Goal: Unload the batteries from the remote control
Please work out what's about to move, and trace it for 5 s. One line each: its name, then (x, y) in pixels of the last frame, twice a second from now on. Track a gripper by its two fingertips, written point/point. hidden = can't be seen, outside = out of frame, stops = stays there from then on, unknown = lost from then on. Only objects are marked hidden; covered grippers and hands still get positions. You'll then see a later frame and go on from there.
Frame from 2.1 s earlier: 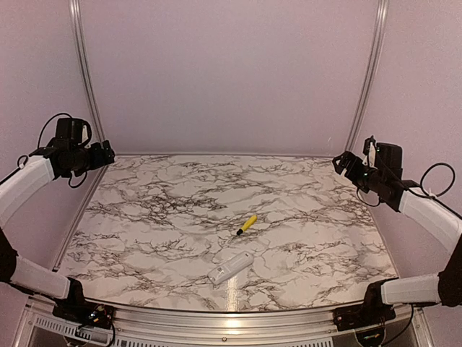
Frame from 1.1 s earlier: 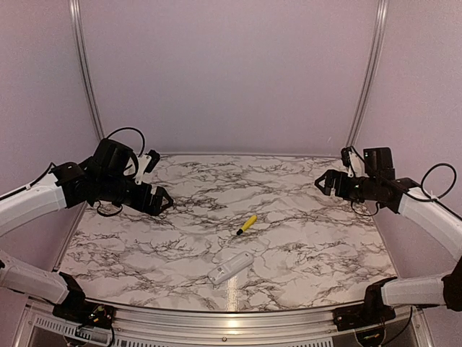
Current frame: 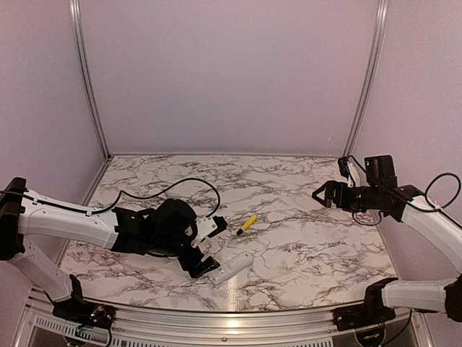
white remote control: (231, 268) (231, 268) (231, 268) (231, 268) (231, 267) (232, 262) (239, 252) (248, 242) (253, 237) (254, 236) (255, 232)
white battery cover: (242, 262) (242, 262) (242, 262) (242, 262) (242, 262) (244, 257) (251, 247) (260, 237) (265, 232) (267, 231) (267, 227)
robot's left gripper: (203, 240)/(218, 266) (211, 251)/(227, 277) (210, 259)/(224, 283) (215, 265)/(224, 282) (217, 266)/(224, 280) (217, 258)/(223, 272) (223, 249)/(228, 264) (230, 239)/(236, 254) (233, 234)/(239, 251) stops
robot's right gripper: (313, 195)/(333, 200) (312, 198)/(332, 203) (313, 200)/(332, 206) (313, 202)/(333, 208) (312, 203)/(332, 208) (309, 206)/(325, 214) (303, 208)/(315, 219) (275, 222)/(284, 233) (266, 219)/(272, 229) (264, 222)/(266, 229) (258, 227)/(259, 229)

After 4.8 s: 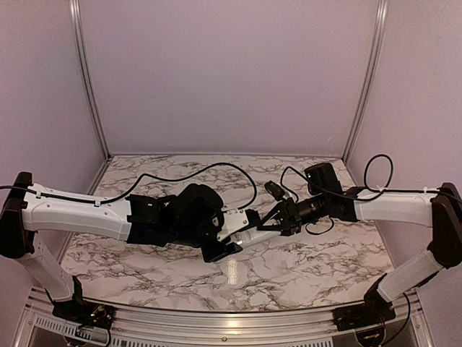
white remote control: (255, 236) (254, 222) (253, 209) (253, 193) (252, 180) (249, 172) (246, 166) (243, 168) (241, 170) stops
white battery cover: (267, 231) (267, 218) (266, 205) (267, 190) (266, 177) (264, 169) (261, 164) (259, 166) (256, 168) (257, 169) (257, 172)
robot's left gripper: (235, 233)/(241, 250) (232, 224)/(243, 254) (217, 202)/(238, 231) (192, 186)/(215, 195) (205, 185)/(219, 182) (219, 183)/(227, 173) (227, 175)/(230, 164) (230, 172)/(231, 163) (233, 174)/(233, 168) (233, 173)/(234, 169) (234, 176)/(234, 172)
robot's right gripper: (258, 227)/(260, 231) (258, 227)/(259, 229) (254, 205)/(255, 206) (261, 186)/(262, 188) (259, 174)/(260, 176) (259, 164)/(259, 167) (257, 160)/(256, 163) (253, 162)/(252, 165) (249, 163)/(249, 166) (249, 162)/(248, 167) (248, 158)/(248, 173)

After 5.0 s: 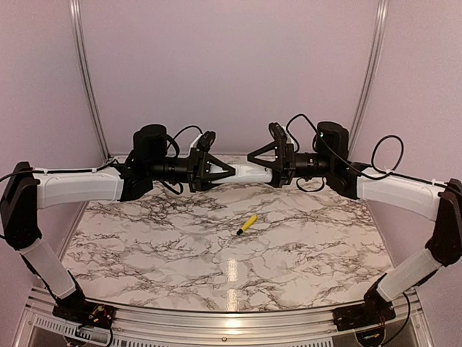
white remote control: (240, 173) (232, 178) (224, 180) (220, 184) (217, 190) (221, 197) (230, 191) (236, 189) (240, 190) (242, 188) (243, 187)
white battery cover: (257, 173) (248, 176) (240, 178) (236, 183) (232, 189) (234, 196) (243, 190) (249, 189) (253, 190) (255, 188) (256, 187)
robot's left gripper: (233, 177)/(234, 173) (228, 183)/(229, 179) (217, 181)/(219, 177) (215, 185)/(216, 182) (210, 194)/(213, 191) (215, 201)/(218, 198) (227, 193)/(231, 190) (232, 191)/(235, 188) (235, 193)/(238, 189) (238, 190)/(241, 186) (239, 191)/(242, 187)
robot's right gripper: (248, 158)/(249, 173) (265, 150)/(272, 164) (274, 150)/(284, 163) (277, 149)/(289, 163) (276, 146)/(290, 160) (269, 157)/(288, 170) (259, 167)/(279, 177) (253, 166)/(272, 177) (248, 169)/(267, 179) (248, 171)/(267, 181) (249, 175)/(267, 185)

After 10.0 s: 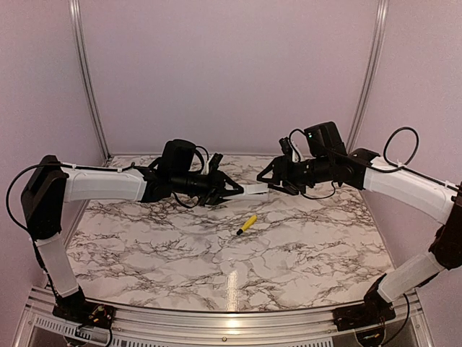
white remote control: (244, 192) (244, 192) (244, 192) (242, 194) (235, 199) (215, 221) (202, 238) (204, 238) (206, 238) (205, 242) (205, 244)
white battery cover: (256, 189) (256, 190) (257, 192) hidden hidden (246, 202) stops
robot's left gripper: (240, 195)/(243, 191) (239, 195)/(242, 191) (239, 194)/(242, 191) (239, 194)/(243, 191) (231, 201)/(235, 198) (209, 220)/(213, 218) (196, 240)/(200, 238) (200, 239)/(204, 237) (201, 239)/(204, 238) (196, 246)/(203, 244) (194, 248)/(202, 247)
robot's right gripper: (257, 178)/(267, 185) (257, 181)/(268, 188) (257, 186)/(268, 193) (255, 190)/(265, 196) (255, 190)/(265, 196) (261, 194)/(274, 199) (264, 196)/(279, 200) (264, 197)/(280, 201) (261, 198)/(277, 201) (258, 198)/(274, 202) (257, 197)/(273, 200)

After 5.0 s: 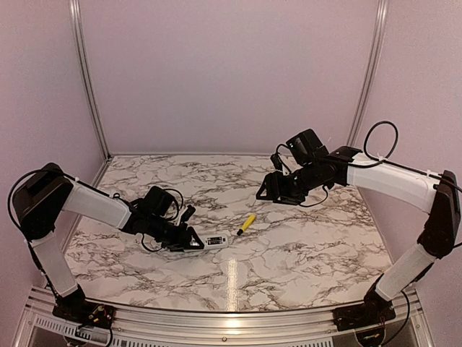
yellow-handled screwdriver: (245, 226) (245, 226) (245, 226) (245, 226) (245, 226) (245, 226) (245, 226) (245, 226) (246, 226) (247, 225) (250, 216)
robot's left gripper: (194, 248)/(202, 247) (193, 247)/(205, 246) (183, 241)/(199, 240) (170, 238)/(192, 238) (181, 209)/(204, 213) (223, 221)/(242, 232) (235, 222)/(248, 231) (234, 229)/(243, 236) (236, 232)/(240, 235) (238, 232)/(240, 234) (242, 219)/(244, 221)
robot's right gripper: (257, 197)/(273, 200) (257, 196)/(273, 200) (257, 196)/(273, 200) (257, 196)/(274, 200) (261, 192)/(285, 196) (281, 184)/(307, 189) (286, 186)/(312, 191) (287, 188)/(312, 193) (286, 191)/(312, 195) (289, 191)/(314, 195) (292, 188)/(318, 192)

